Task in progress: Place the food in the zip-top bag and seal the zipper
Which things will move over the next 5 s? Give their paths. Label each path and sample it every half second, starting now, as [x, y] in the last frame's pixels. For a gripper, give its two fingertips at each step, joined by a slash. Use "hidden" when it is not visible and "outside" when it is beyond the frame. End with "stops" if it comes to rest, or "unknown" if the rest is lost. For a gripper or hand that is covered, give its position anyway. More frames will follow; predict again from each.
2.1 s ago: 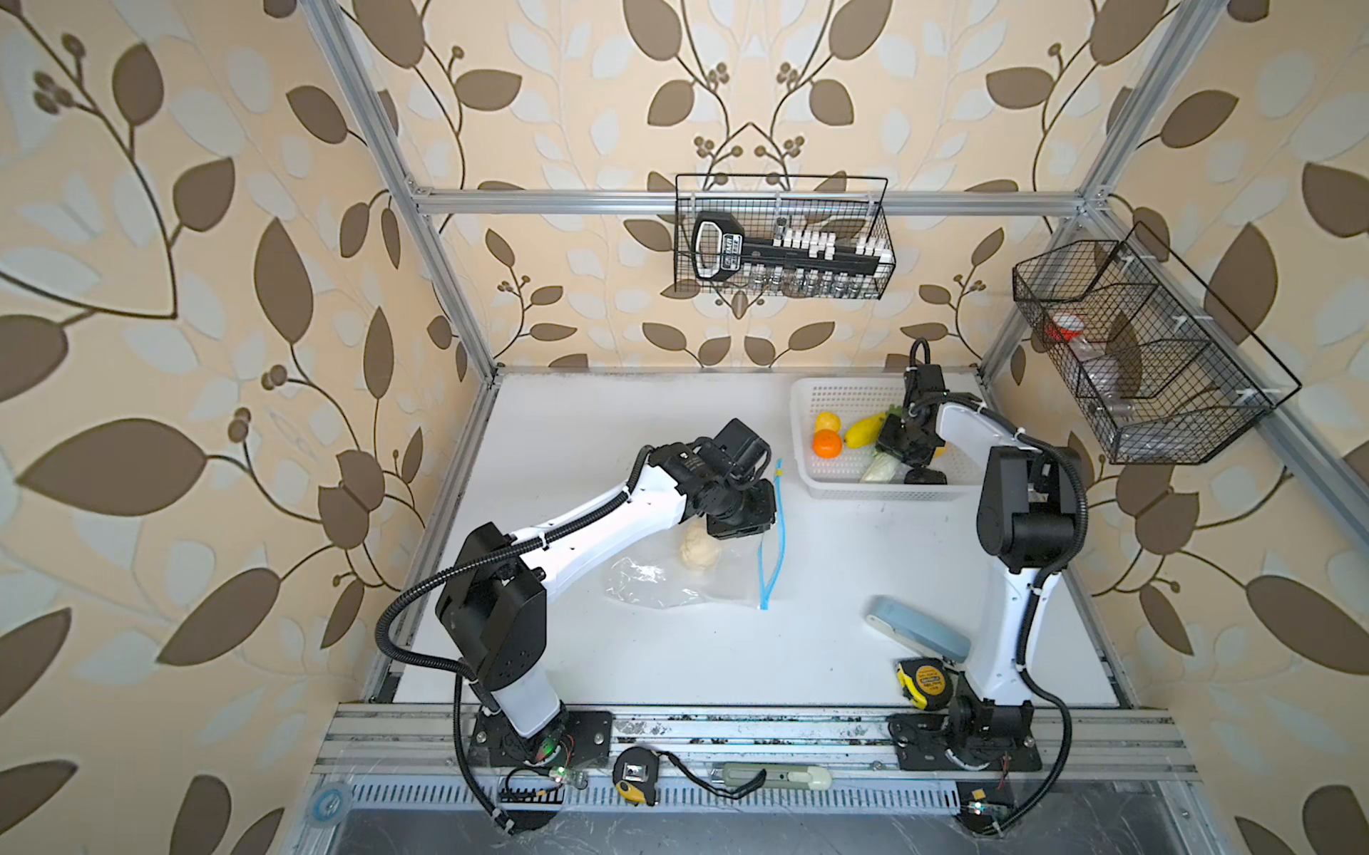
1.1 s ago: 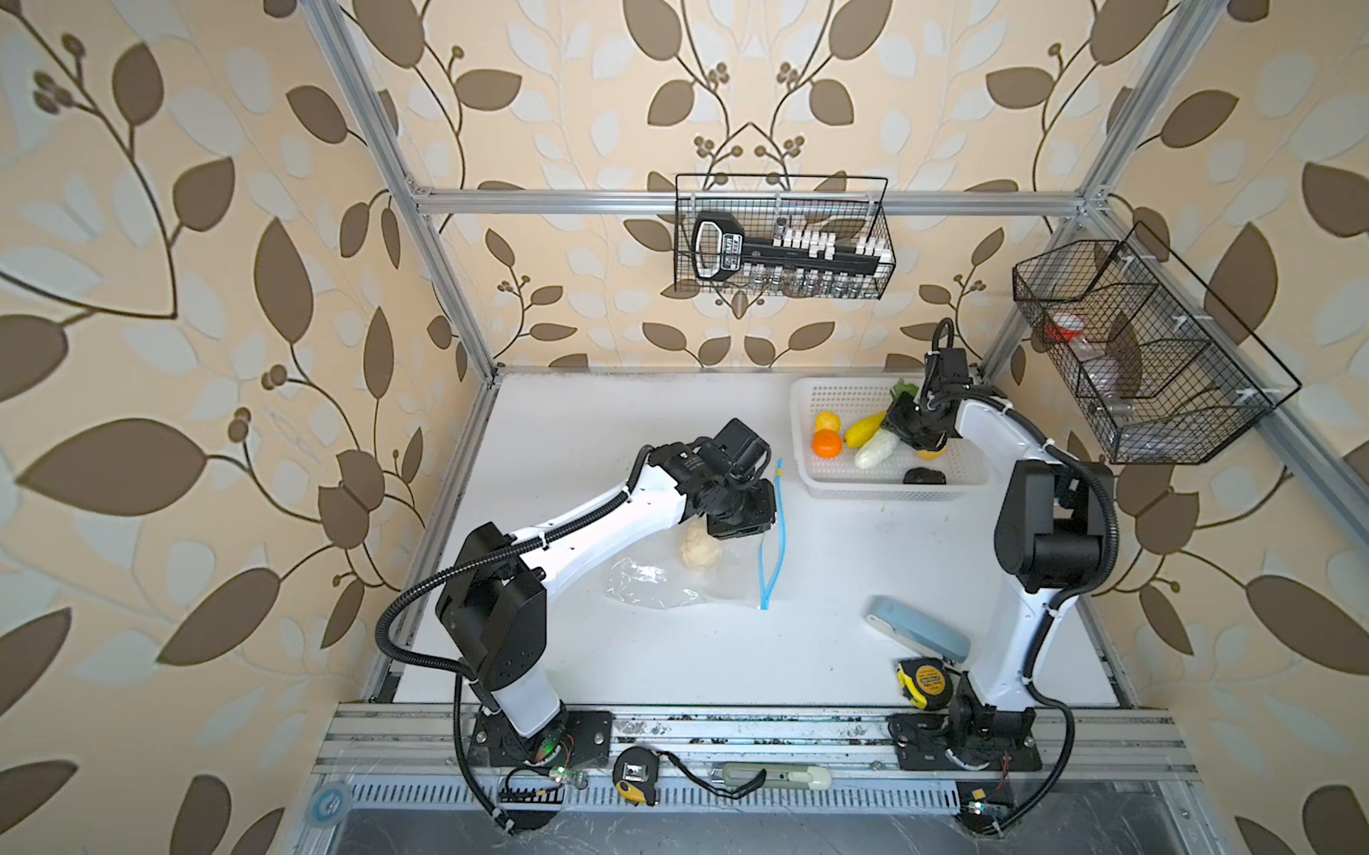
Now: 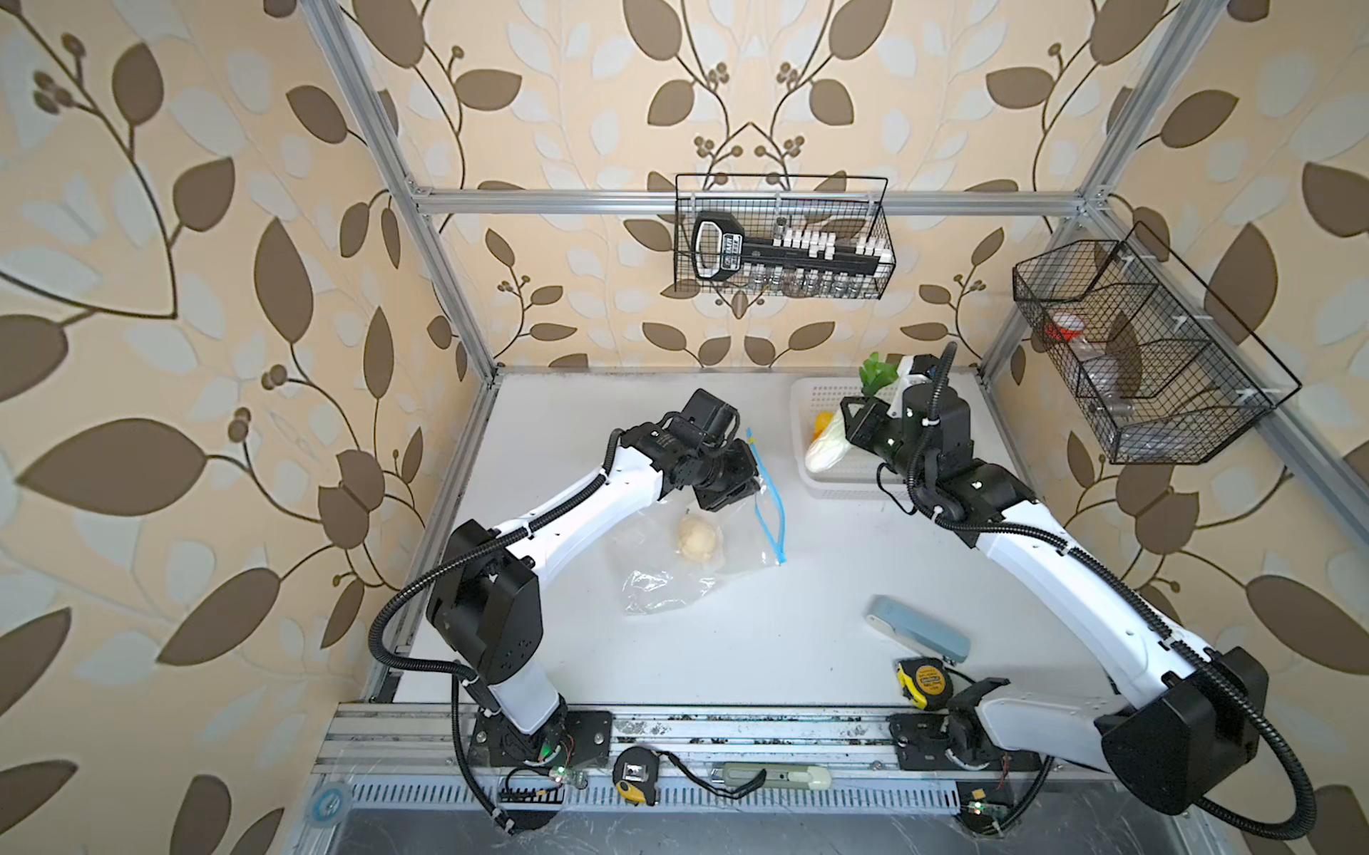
white radish with green leaves: [843, 425] [796, 453] [783, 447] [770, 445] [757, 442] [751, 455] [734, 518] [733, 519] stops
round beige pear: [699, 541] [699, 539] [693, 543] [691, 543] [695, 556] [695, 558] [687, 564] [682, 565] stops
robot's right gripper: [846, 402]/[859, 409] [796, 430]/[810, 434] [785, 425]/[798, 429] [766, 425]/[779, 430] [750, 424]/[763, 429] [744, 427]/[765, 435] [742, 428]/[766, 437] [779, 430]/[802, 438] [781, 475]/[798, 479] [783, 490]/[797, 492] [777, 499]/[787, 501]

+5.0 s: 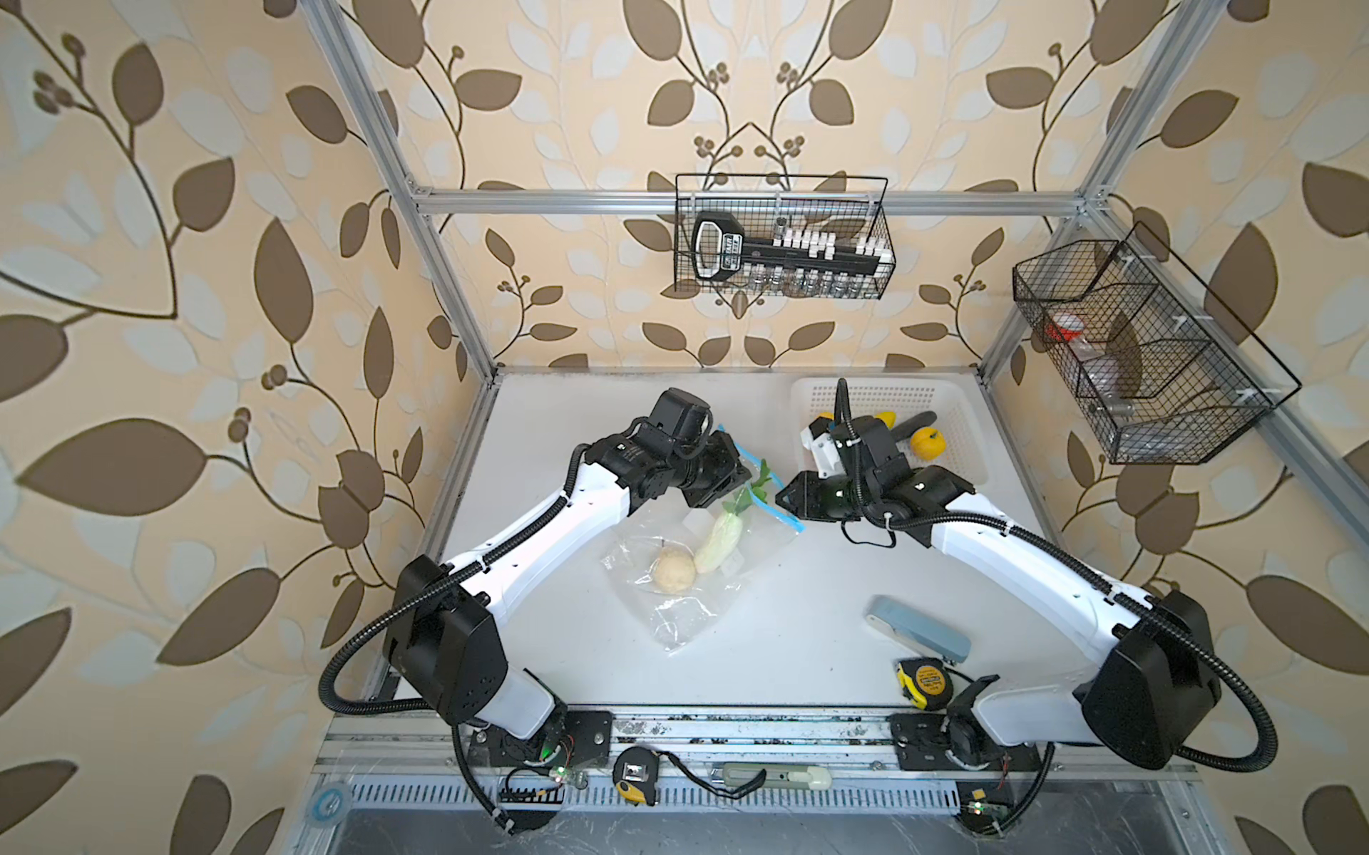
clear zip-top bag with blue zipper: [699, 547] [699, 549] [697, 551] [695, 545] [698, 538] [709, 545] [725, 558] stops
robot's left gripper: [747, 475]/[748, 474] [746, 476]/[747, 475] [743, 479]/[744, 478] [737, 462]/[738, 461] [741, 457]/[742, 456] [769, 476]/[770, 475] [794, 508]/[795, 507] stops
robot's right gripper: [777, 500]/[787, 501] [777, 505]/[778, 505] [778, 507]/[779, 507] [778, 504]/[779, 504] [779, 518]/[780, 518] [802, 520]/[803, 520] [822, 539]/[827, 541] [841, 470]/[861, 476] [829, 438]/[851, 443] [819, 434]/[846, 438] [811, 434]/[841, 439]

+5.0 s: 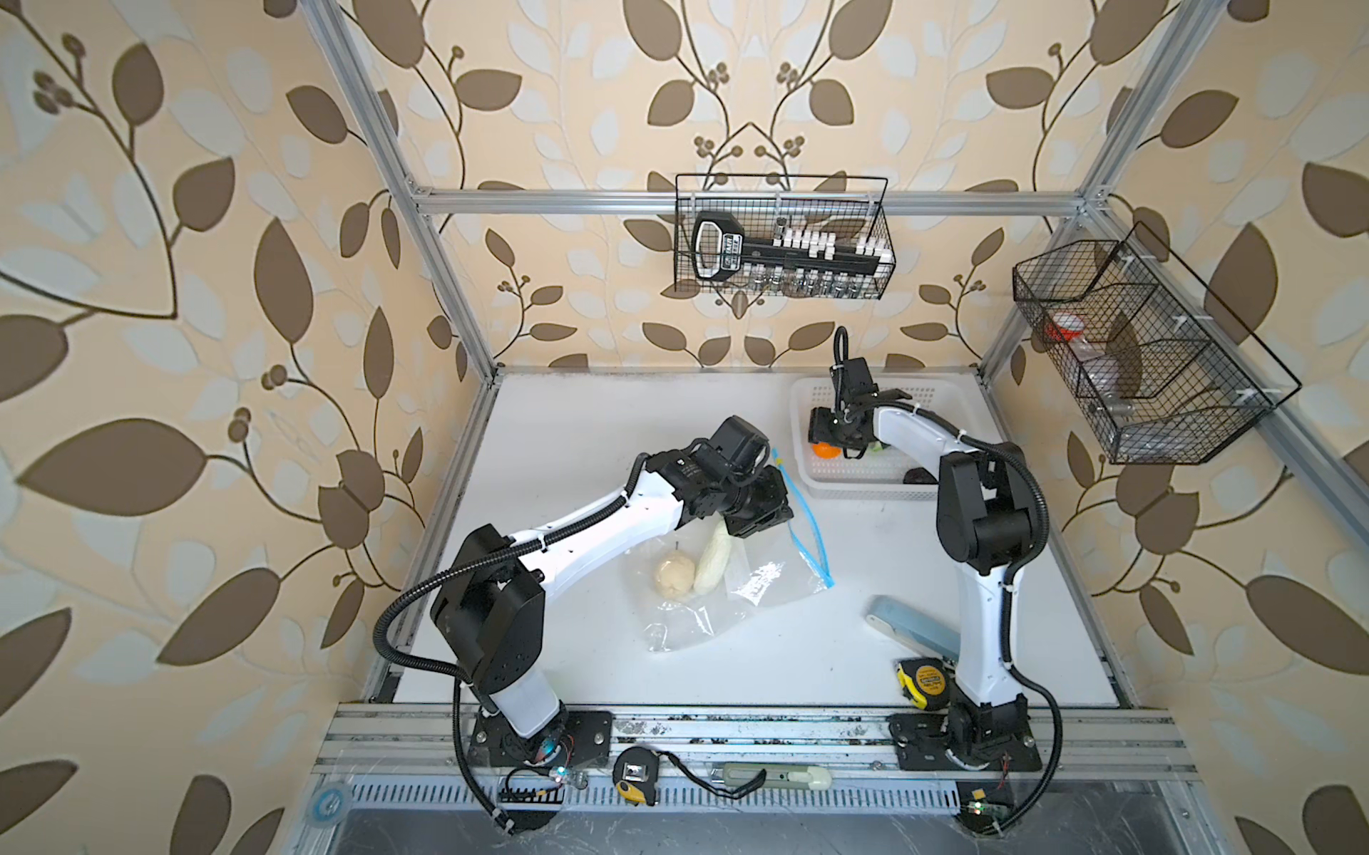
orange: [826, 445] [826, 445] [833, 433] [846, 438] [837, 480] [829, 504] [820, 526] [814, 541] [813, 547] stops
robot's right gripper: [811, 433]/[841, 438] [814, 441]/[839, 445] [822, 427]/[846, 432] [840, 431]/[866, 437] [829, 476]/[854, 480] [812, 518]/[835, 520] [806, 532]/[828, 532] [799, 540]/[821, 539] [797, 549]/[820, 546] [793, 561]/[816, 557] [793, 562]/[817, 558]

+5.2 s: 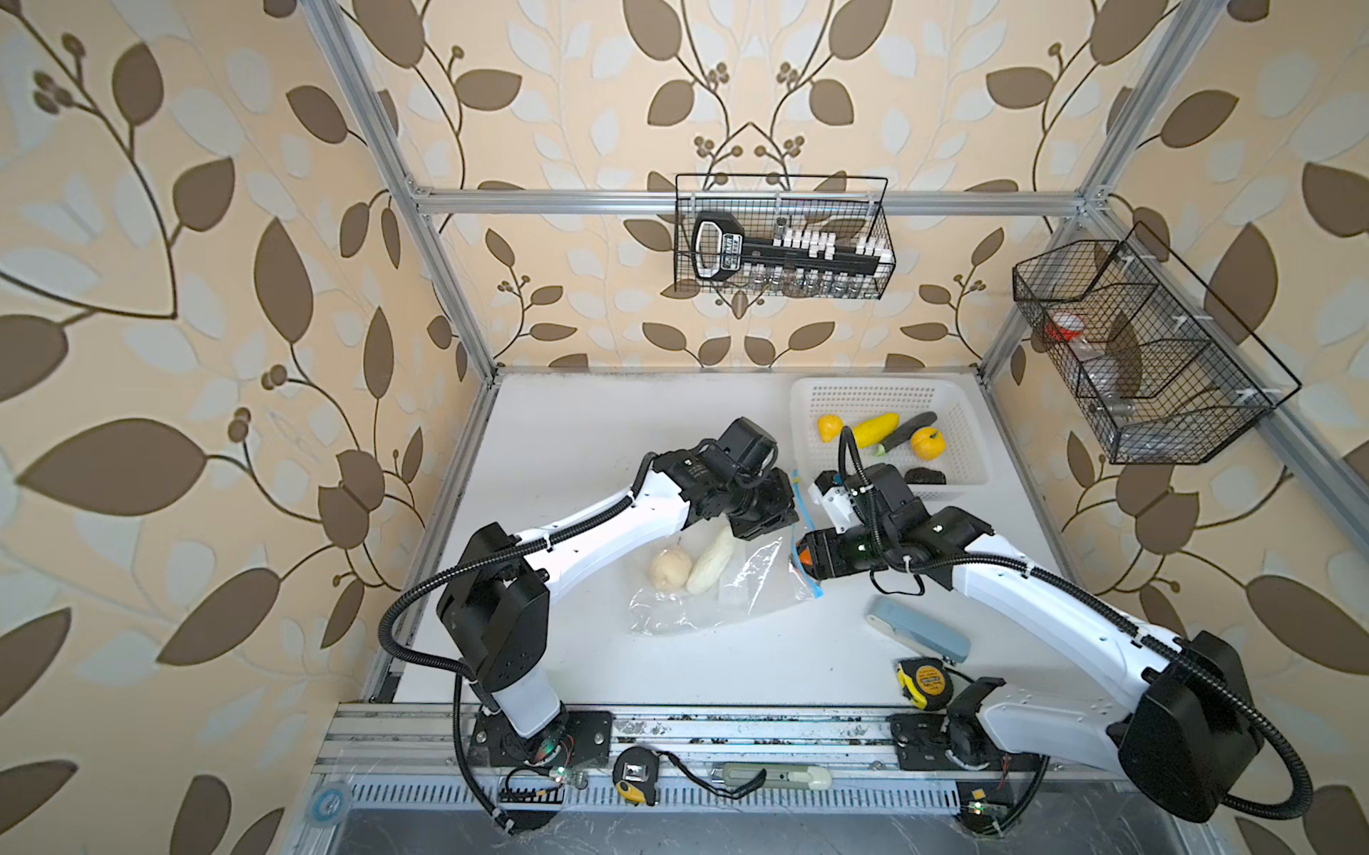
orange: [811, 556] [734, 574] stops
robot's right gripper: [790, 561]/[818, 556] [789, 562]/[819, 556] [820, 513]/[851, 512] [855, 448]/[884, 460] [860, 427]/[884, 440] [859, 415]/[885, 428] [864, 419]/[884, 430] [863, 422]/[886, 434] [863, 422]/[879, 431] [867, 412]/[881, 422] [879, 414]/[894, 425]

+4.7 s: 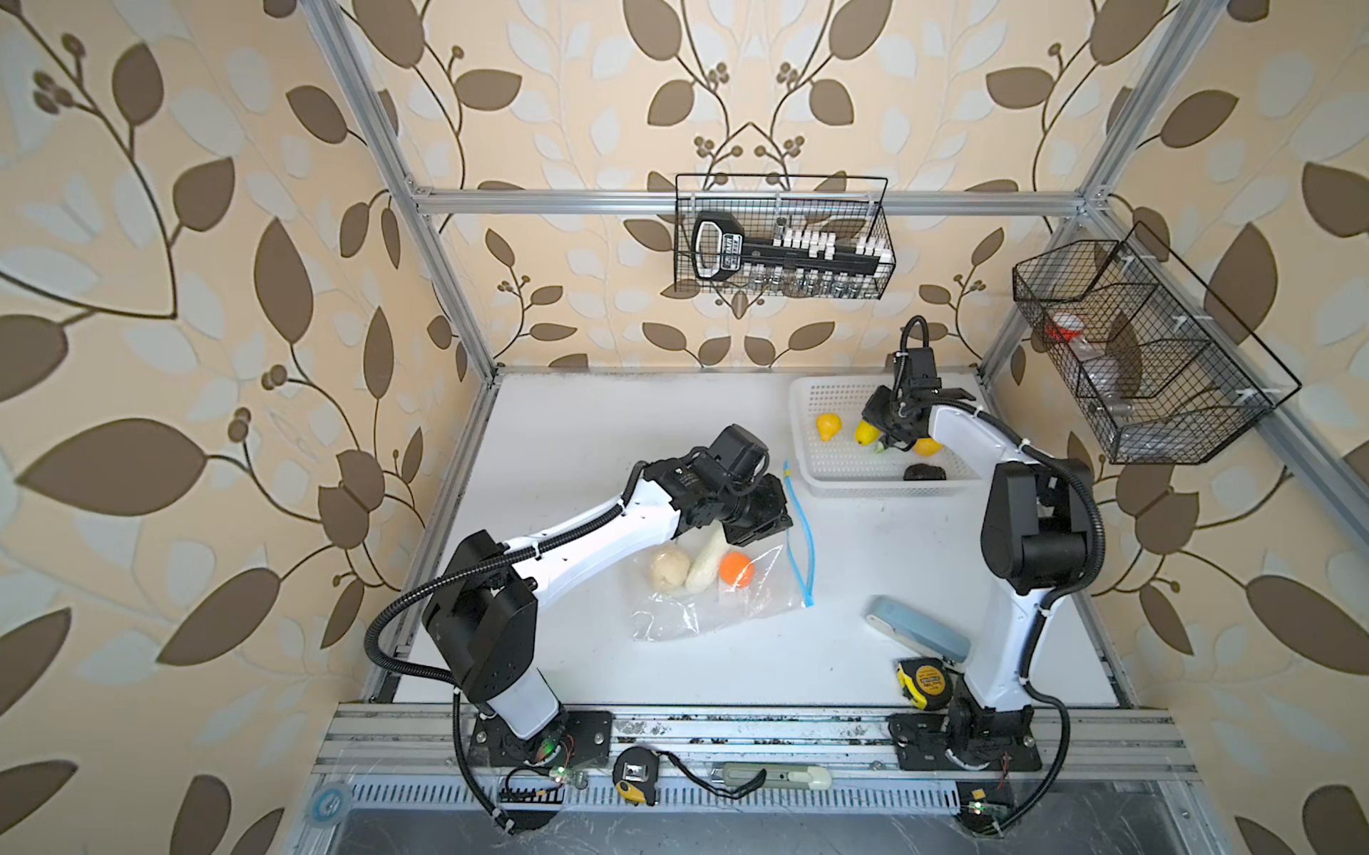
long yellow mango: [875, 423] [879, 430] [858, 470] [826, 504] [811, 524] [806, 534] [804, 538] [804, 539] [781, 553] [757, 568] [751, 571]
robot's right gripper: [870, 412]/[885, 422] [873, 417]/[889, 427] [852, 466]/[869, 473] [817, 507]/[833, 510] [804, 525]/[820, 527] [798, 534]/[814, 534] [796, 538]/[813, 538] [794, 540]/[813, 540] [791, 541]/[814, 541] [790, 543]/[813, 542] [804, 535]/[828, 534]

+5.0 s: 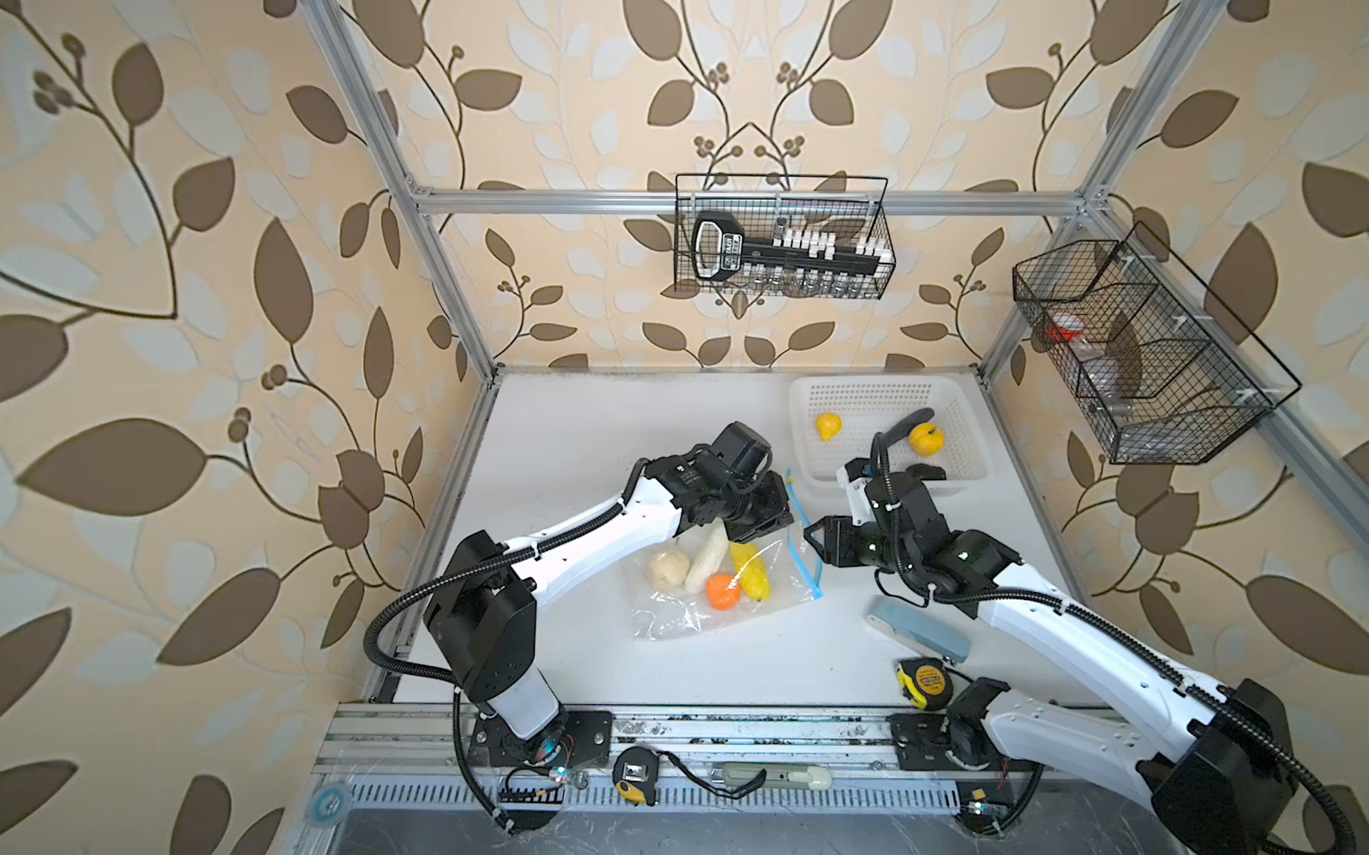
robot's right gripper: [806, 534]/[829, 533] [842, 490]/[868, 495] [843, 470]/[870, 475] [839, 435]/[865, 440] [835, 421]/[861, 424] [833, 423]/[859, 427] [823, 420]/[850, 423] [818, 420]/[844, 424] [818, 423]/[842, 426] [819, 423]/[841, 426] [829, 418]/[850, 422]

